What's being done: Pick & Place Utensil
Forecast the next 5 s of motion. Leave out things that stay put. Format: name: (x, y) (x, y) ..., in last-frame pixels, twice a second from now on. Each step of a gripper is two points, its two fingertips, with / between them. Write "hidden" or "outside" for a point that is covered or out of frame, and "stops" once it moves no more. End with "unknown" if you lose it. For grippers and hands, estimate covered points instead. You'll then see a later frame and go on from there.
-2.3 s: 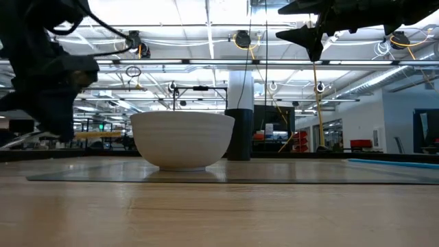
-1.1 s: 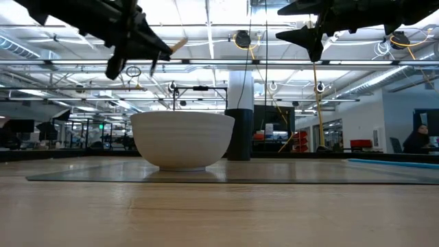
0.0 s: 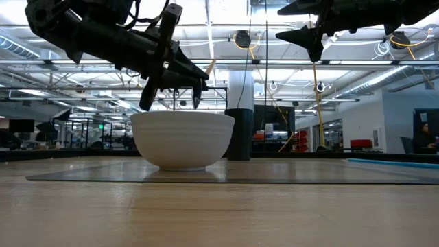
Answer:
wooden-handled knife: (204, 82) (190, 99) (182, 106) (182, 109) (181, 109) (184, 114) (187, 119) (185, 123) (182, 127) (180, 130) (180, 130)
white bowl: (182, 141) (182, 141) (182, 141) (182, 141) (182, 141) (181, 140) (180, 139) (177, 140) (175, 140) stops
robot's left gripper: (218, 70)/(220, 67) (206, 86)/(208, 84) (199, 92)/(201, 90) (198, 95)/(200, 93) (198, 95)/(199, 93) (207, 104)/(208, 102) (206, 105)/(208, 103) (204, 112)/(210, 106) (210, 104)/(213, 100) (205, 101)/(210, 95) (198, 76)/(202, 70)
robot's right gripper: (280, 15)/(280, 36) (281, 17)/(280, 38) (281, 17)/(280, 38) (281, 18)/(280, 38) (281, 18)/(280, 39) (281, 21)/(281, 41) stops

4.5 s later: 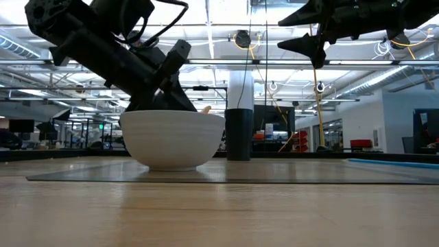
robot's left gripper: (205, 101)/(210, 95) (198, 76)/(202, 70) (189, 32)/(190, 25) (167, 37)/(169, 32) (162, 33)/(161, 26) (153, 31)/(150, 23) (160, 28)/(159, 20) (170, 18)/(170, 9) (151, 17)/(149, 7) (147, 16)/(144, 6) (152, 14)/(149, 4)
robot's right gripper: (281, 24)/(282, 44) (282, 24)/(282, 44) outside/(283, 20) outside outside outside/(295, 5) (381, 30)/(386, 41) outside outside/(370, 0) outside outside

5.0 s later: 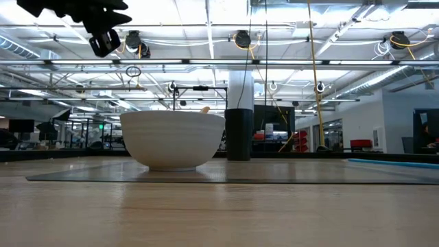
robot's left gripper: (152, 14)/(149, 4) (155, 19)/(154, 9) (152, 14)/(150, 4) (149, 10)/outside (148, 18)/(145, 8) (149, 20)/(147, 10) (151, 22)/(149, 12) (152, 24)/(151, 15) (155, 23)/(153, 14) stops

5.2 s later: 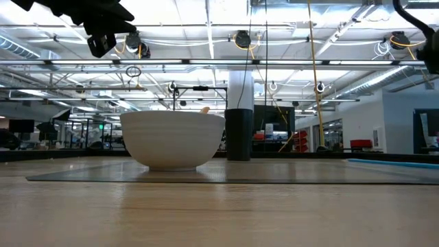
pink-handled fork: hidden (436, 120) (365, 72) (294, 25) (249, 5) (220, 5) (203, 5) (202, 8) (204, 13) stops
robot's left gripper: (155, 24)/(154, 15) (156, 24)/(155, 15) (162, 12)/(161, 2) outside outside outside outside outside outside stops
robot's right gripper: outside outside (381, 50)/(386, 55) outside/(276, 1) outside outside outside outside outside stops

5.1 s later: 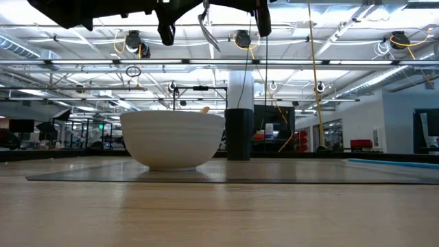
pink-handled fork: (205, 15) (206, 21) (208, 24) (208, 25) (207, 23) (205, 19) (201, 23) (191, 49) (181, 75) (175, 98) (177, 112)
robot's left gripper: outside (225, 2)/outside outside outside outside outside outside (204, 25)/(204, 17) (208, 55)/(209, 49) (200, 81)/(203, 76) (202, 97)/(206, 91)
robot's right gripper: outside (215, 1)/(217, 7) (215, 2)/(217, 8) (216, 4)/(218, 10) (216, 4)/(218, 11) outside/(223, 25) outside/(234, 32) outside/(255, 33) outside outside outside

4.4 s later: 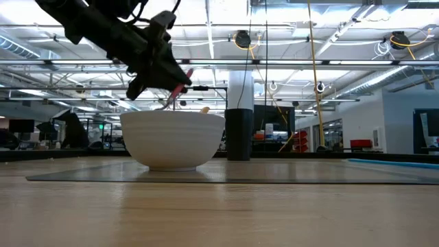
pink-handled fork: (174, 94) (177, 108) (179, 123) stops
robot's left gripper: (201, 80)/(204, 74) (200, 96)/(203, 91) (202, 98)/(207, 90) (212, 73)/(216, 63) outside outside outside outside outside outside outside
robot's right gripper: outside outside outside outside outside (257, 25)/(267, 44) (255, 69)/(263, 79) (246, 91)/(255, 99) (249, 108)/(258, 115) (251, 114)/(260, 120) (254, 119)/(261, 124)

